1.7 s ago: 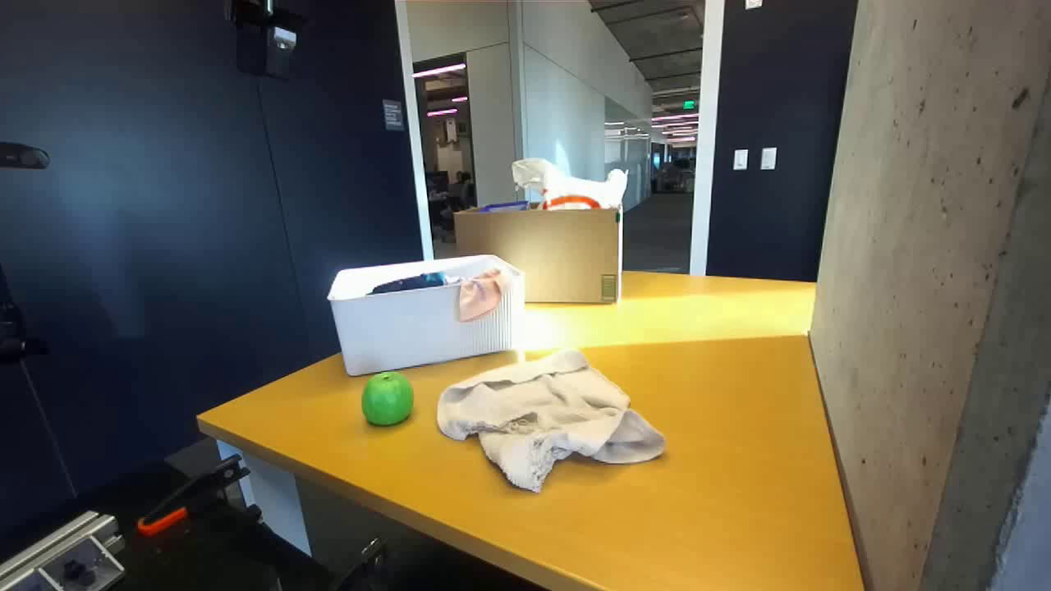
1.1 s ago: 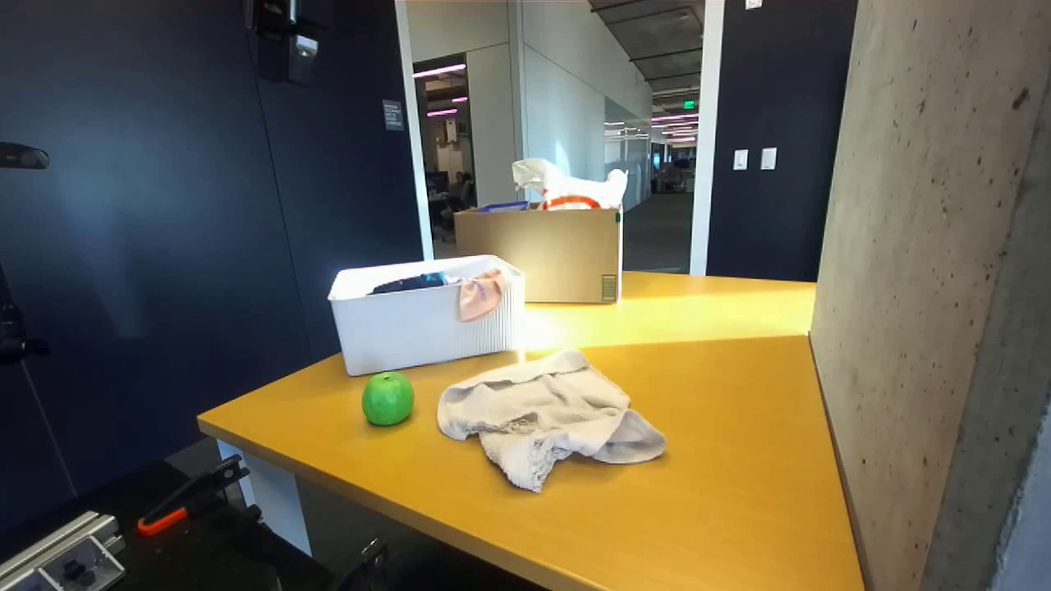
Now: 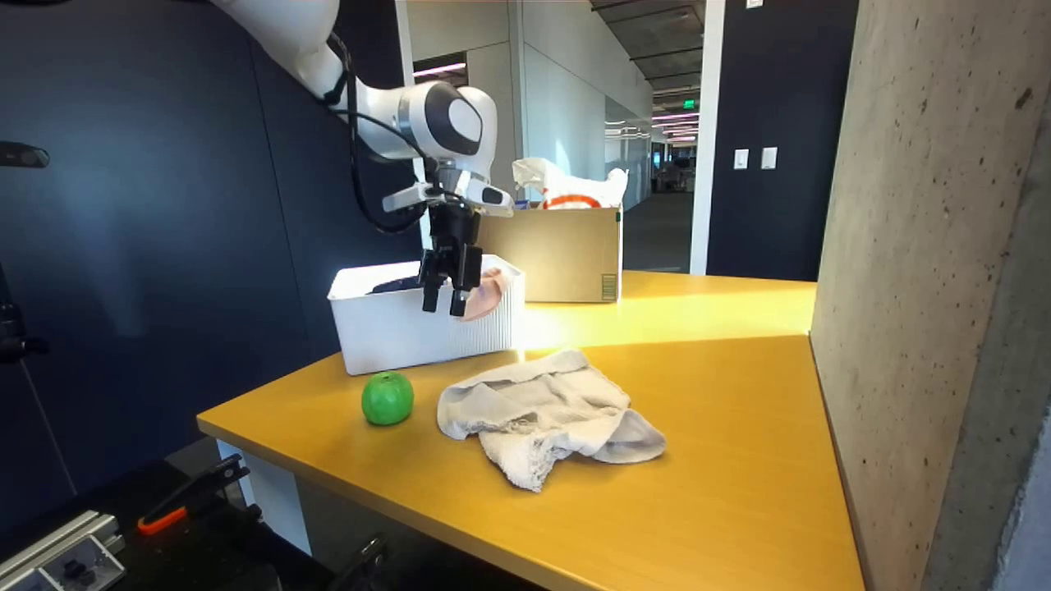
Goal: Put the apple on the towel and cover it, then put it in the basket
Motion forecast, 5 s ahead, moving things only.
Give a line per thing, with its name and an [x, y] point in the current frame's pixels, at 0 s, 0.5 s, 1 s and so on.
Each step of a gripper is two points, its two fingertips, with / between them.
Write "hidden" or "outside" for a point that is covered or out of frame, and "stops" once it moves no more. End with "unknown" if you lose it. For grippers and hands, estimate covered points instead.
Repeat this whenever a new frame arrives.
green apple: [388, 399] [388, 399] [388, 399] [379, 405] [368, 412] [344, 424] [348, 430] [364, 407] [380, 384] [486, 328] [530, 343]
gripper: [457, 314]/[431, 311] [470, 306]/[445, 303] [441, 314]/[418, 309] [394, 375]/[376, 365] [375, 411]/[359, 395] [371, 406]/[357, 389] [374, 426]/[359, 406] [351, 447]/[340, 427] [381, 415]/[373, 393] [499, 357]/[487, 332] [542, 369]/[527, 349]

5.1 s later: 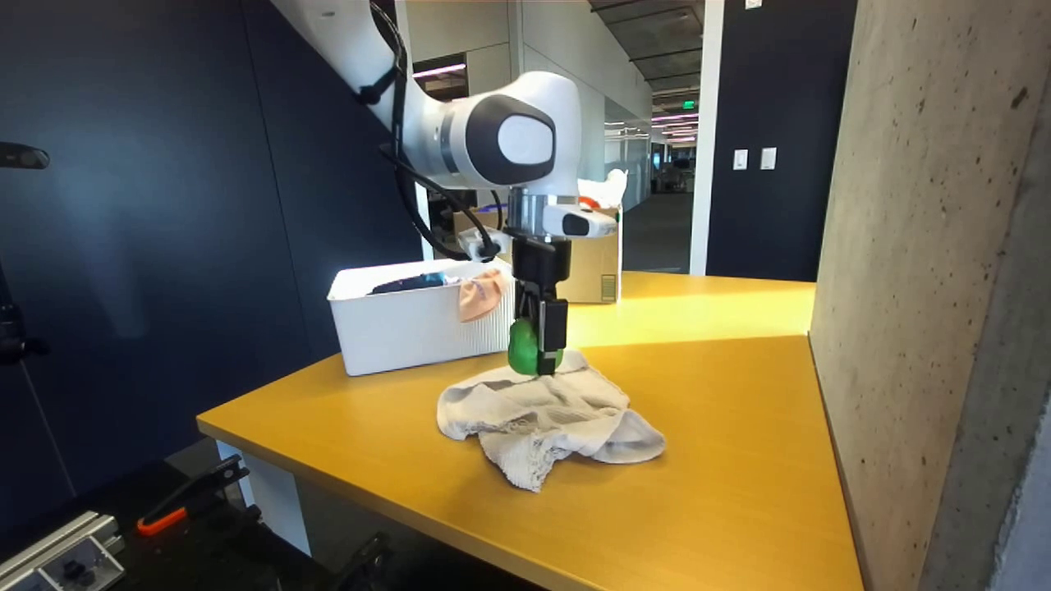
green apple: [535, 346] [551, 356] [547, 376] [542, 396] stops
gripper: [545, 374]/[530, 355] [561, 381]/[545, 366] [565, 377]/[544, 362] [537, 341]/[517, 329] [507, 336]/[487, 325] [503, 327]/[488, 316] [477, 346]/[470, 333] [476, 375]/[470, 358] [473, 392]/[466, 374] [475, 404]/[468, 386] [469, 402]/[466, 395]

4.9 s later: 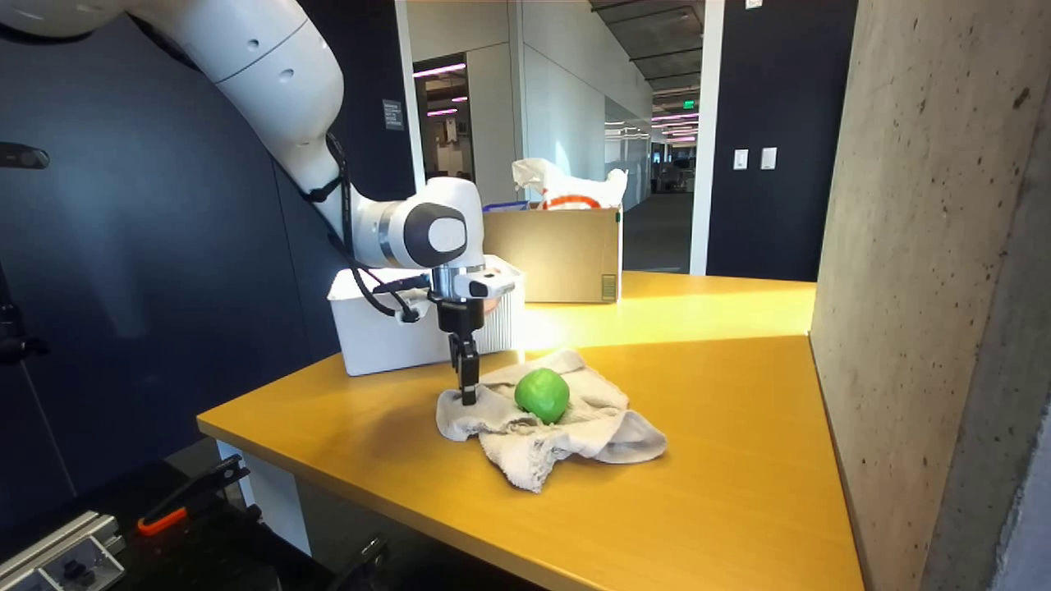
green apple: [542, 396] [539, 394] [528, 392] [517, 389] [521, 389] [524, 390] [527, 392] [535, 395] [549, 404] [541, 405] [537, 405]
off-white towel: [547, 417] [542, 415] [531, 412] [521, 409] [524, 407] [526, 405] [529, 407] [536, 410] [555, 425] [550, 429] [547, 432]
gripper: [469, 402]/[466, 394] [463, 397]/[463, 396] [443, 391]/[443, 390] [449, 386]/[449, 385] [467, 362]/[466, 361] [473, 347]/[472, 346] [484, 348]/[483, 347] [502, 346]/[502, 345] [531, 357]/[531, 356] [542, 369]/[541, 356] [549, 382]/[552, 356]

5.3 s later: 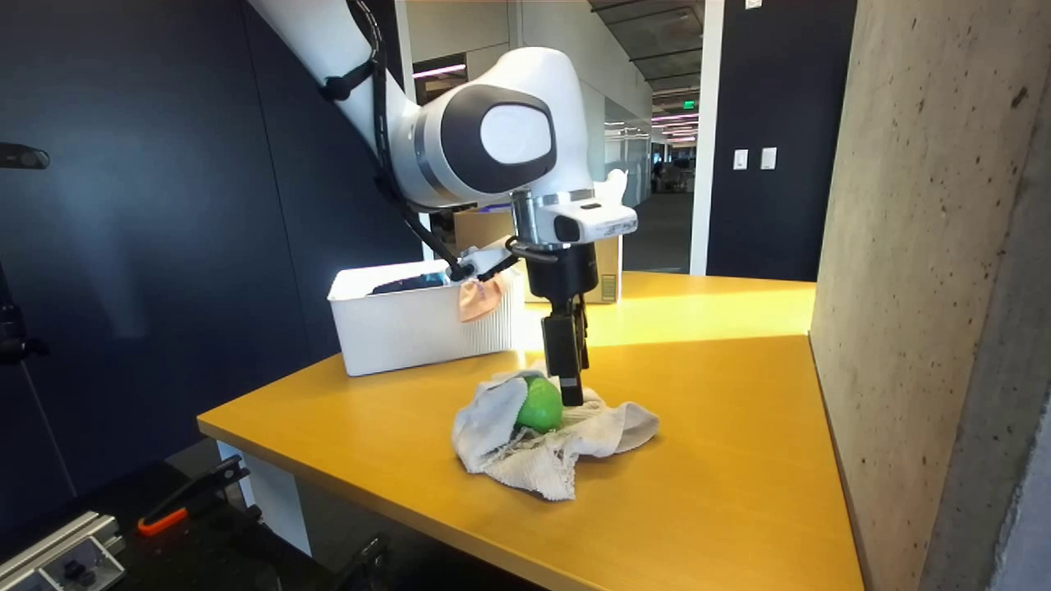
green apple: [537, 405] [537, 405] [537, 405] [537, 405] [537, 405] [536, 401] [525, 398] [508, 400] [490, 401] [473, 402] [459, 403]
off-white towel: [547, 432] [547, 432] [547, 432] [547, 432] [547, 432] [544, 428] [535, 421] [512, 419] [496, 415] [491, 407] [482, 401]
gripper: [574, 403]/[580, 370] [598, 408]/[602, 374] [616, 432]/[616, 398] [627, 444]/[624, 410] [630, 440]/[628, 421] [619, 409]/[619, 407] [594, 372]/[594, 371] [549, 369]/[549, 368] [519, 368]/[519, 368] [515, 351]/[515, 350] [509, 316]/[509, 316]

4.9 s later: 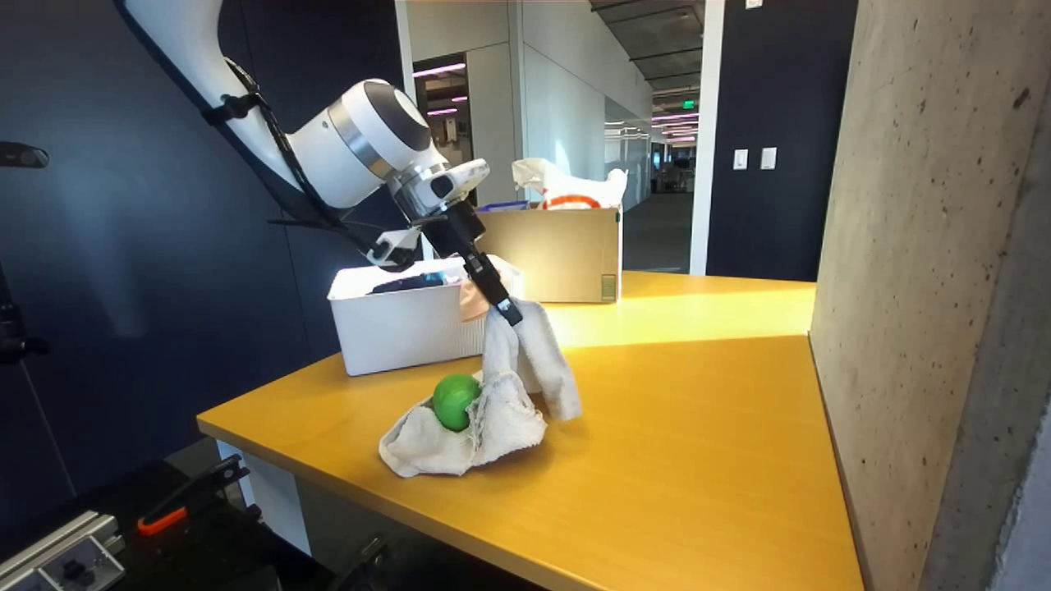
off-white towel: [488, 401] [468, 402] [458, 409] [461, 413] [461, 414] [461, 414] [461, 414] [461, 414] [460, 415] [453, 424] [451, 427]
gripper: [518, 321]/[517, 320] [479, 323]/[479, 323] [453, 345]/[453, 345] [454, 349]/[453, 348] [458, 321]/[453, 320] [475, 326]/[457, 322] [529, 346]/[494, 335] [541, 367]/[503, 352] [506, 386]/[474, 364] [482, 404]/[455, 376] [476, 397]/[450, 369]

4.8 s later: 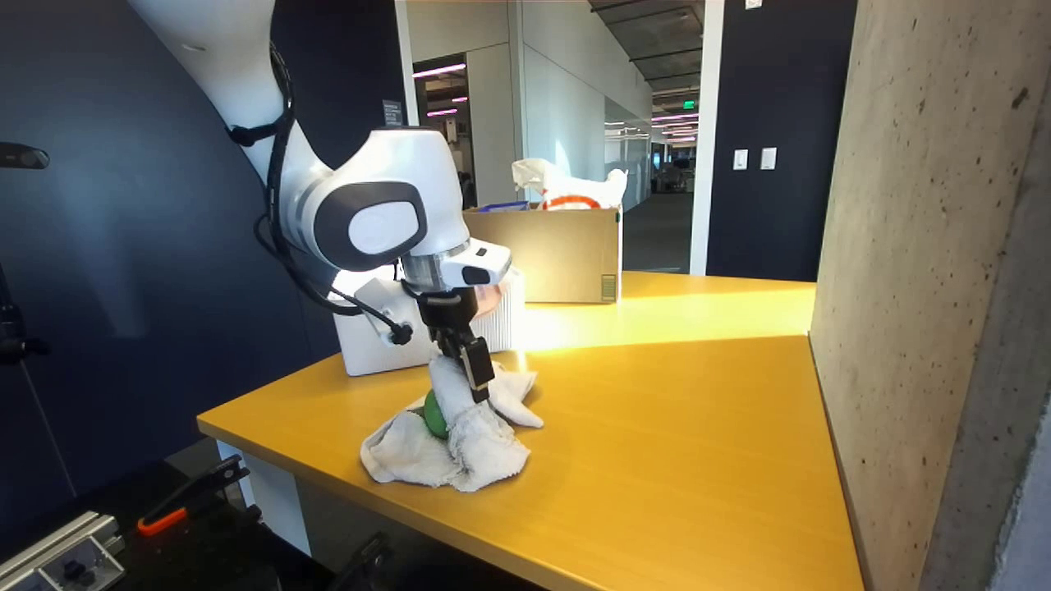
off-white towel: [452, 427] [449, 428] [448, 426] [447, 423] [455, 413] [496, 372] [523, 307] [523, 235] [502, 209] [476, 193] [439, 202]
gripper: [480, 397]/[454, 368] [466, 401]/[440, 373] [460, 412]/[434, 386] [457, 420]/[434, 400] [470, 410]/[447, 392] [501, 334]/[484, 332] [522, 254]/[510, 264] [516, 176]/[506, 187] [499, 139]/[487, 145] [465, 145]/[452, 145] [418, 168]/[400, 165]

